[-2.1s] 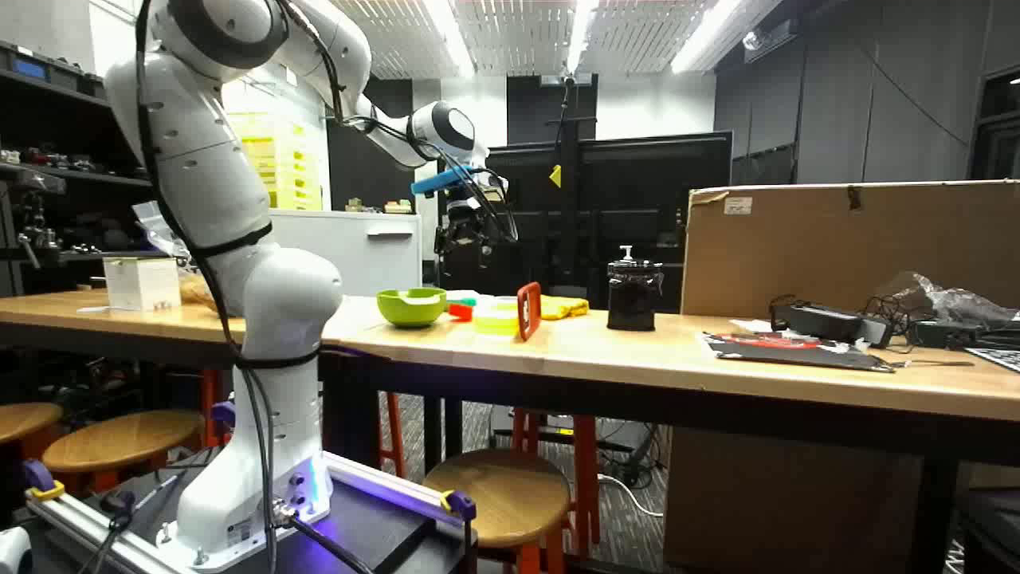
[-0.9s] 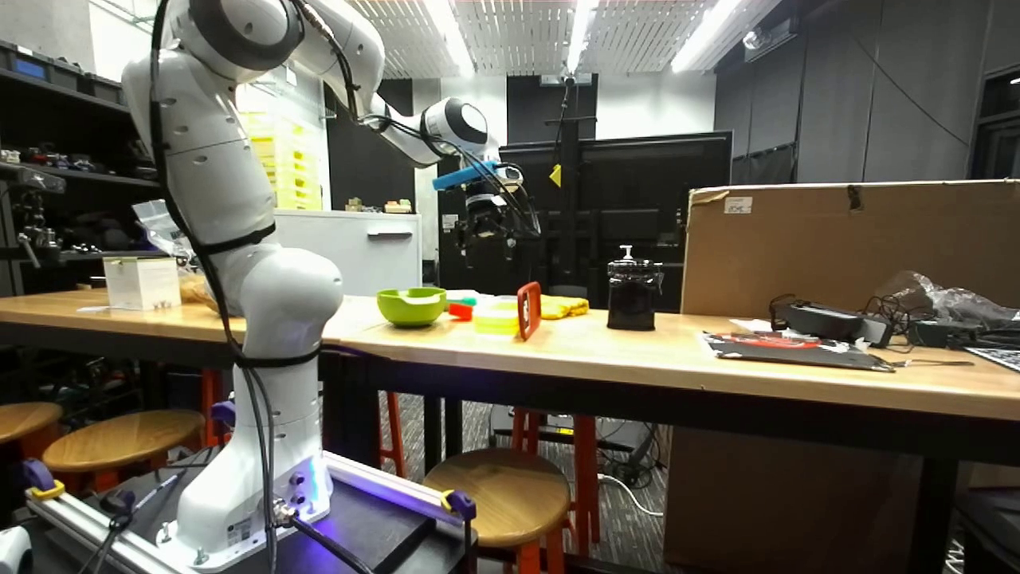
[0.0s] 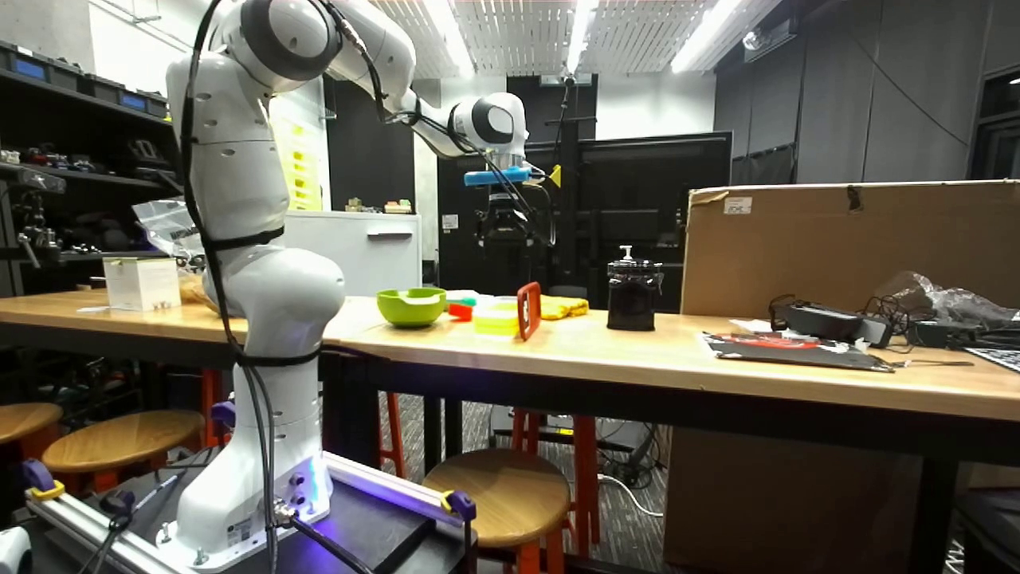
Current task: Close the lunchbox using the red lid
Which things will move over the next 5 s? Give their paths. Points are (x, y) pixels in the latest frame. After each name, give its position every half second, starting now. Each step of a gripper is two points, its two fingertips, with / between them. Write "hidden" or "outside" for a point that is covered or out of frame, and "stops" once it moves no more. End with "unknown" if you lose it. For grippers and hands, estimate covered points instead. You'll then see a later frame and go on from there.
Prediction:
red-rimmed lunchbox lid: (529, 311) (529, 311) (529, 311) (529, 311) (529, 311) (529, 311) (529, 311) (530, 311) (535, 312) (546, 306) (548, 289)
gripper: (525, 257)/(489, 258) (526, 263)/(490, 263) (530, 268)/(493, 268) (538, 273)/(502, 272) (548, 283)/(513, 281) (556, 291)/(521, 288) (556, 295)/(522, 292) (554, 301)/(522, 298) (544, 304)/(532, 303) (544, 300)/(540, 300) (554, 285)/(549, 285)

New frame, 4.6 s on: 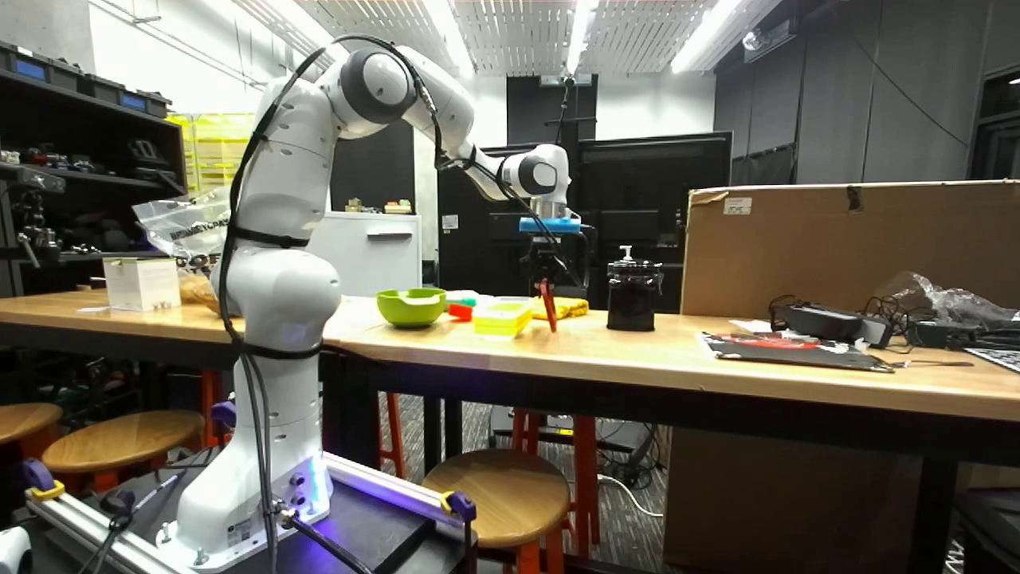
red-rimmed lunchbox lid: (548, 305) (548, 285) (540, 266) (516, 251) (502, 250) (503, 256) (508, 264) (501, 274) (510, 277) stops
gripper: (546, 299)/(542, 298) (554, 281)/(549, 282) (541, 262)/(536, 264) (517, 251)/(513, 253) (501, 247)/(497, 250) (507, 254)/(504, 257) (509, 261)/(507, 265) (501, 271)/(499, 274) (510, 274)/(508, 278) (515, 282)/(513, 286) (526, 289)/(525, 293)

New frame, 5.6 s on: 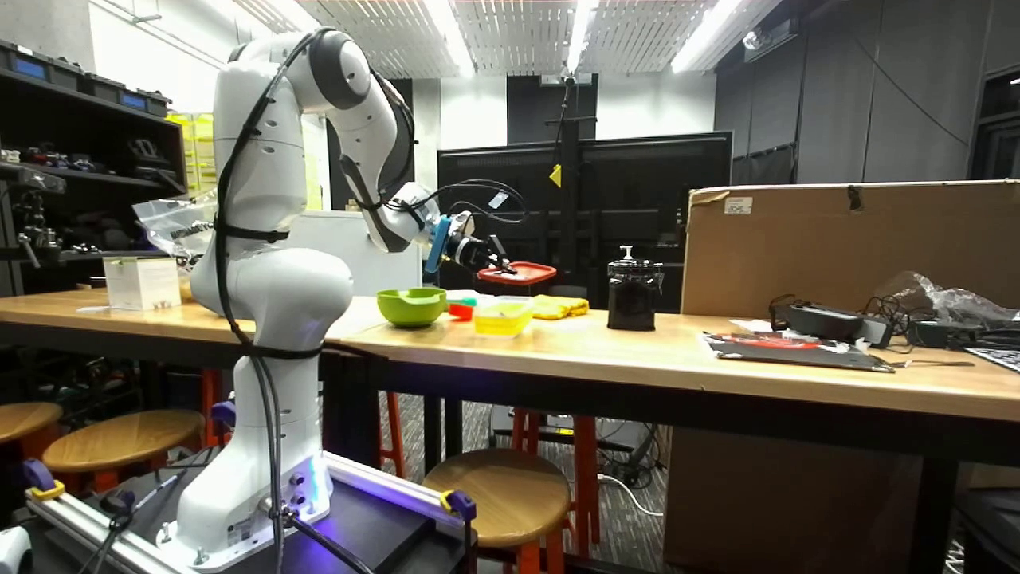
red-rimmed lunchbox lid: (516, 274) (506, 276) (496, 279) (486, 281) (488, 285) (492, 287) (493, 294) stops
gripper: (516, 274)/(514, 278) (500, 269)/(498, 273) (490, 271)/(488, 275) (488, 280)/(486, 284) (488, 285)/(486, 289) (492, 286)/(490, 290) (498, 281)/(489, 296) (501, 269)/(485, 297) (505, 252)/(490, 280) (507, 241)/(492, 269) (507, 238)/(487, 263)

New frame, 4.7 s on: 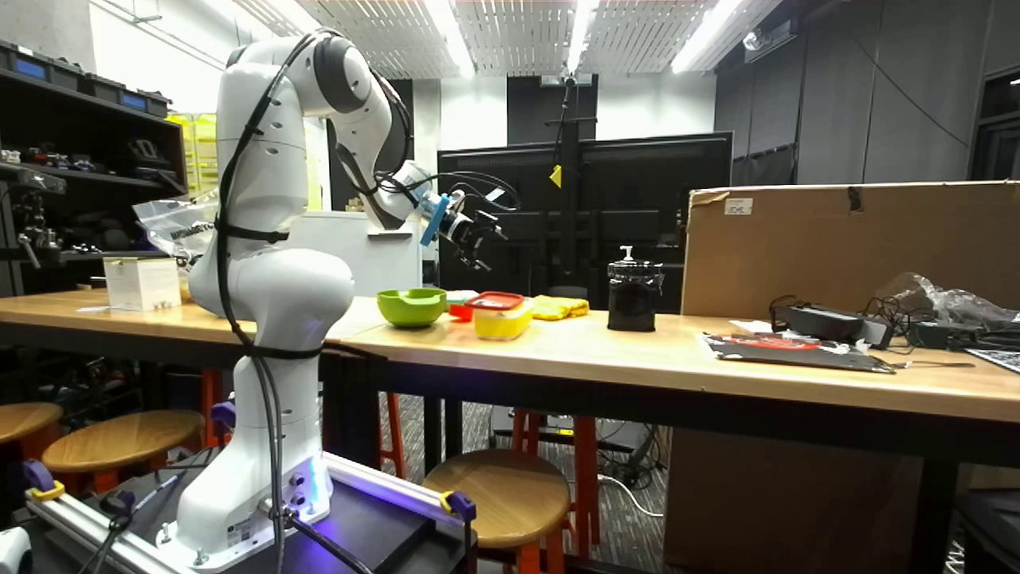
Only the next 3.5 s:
gripper: (507, 240)/(491, 268) (508, 234)/(486, 256) (507, 233)/(477, 245) (512, 243)/(480, 248) (520, 246)/(487, 248) (493, 242)/(461, 239) (468, 241)/(437, 238) (470, 245)/(440, 242)

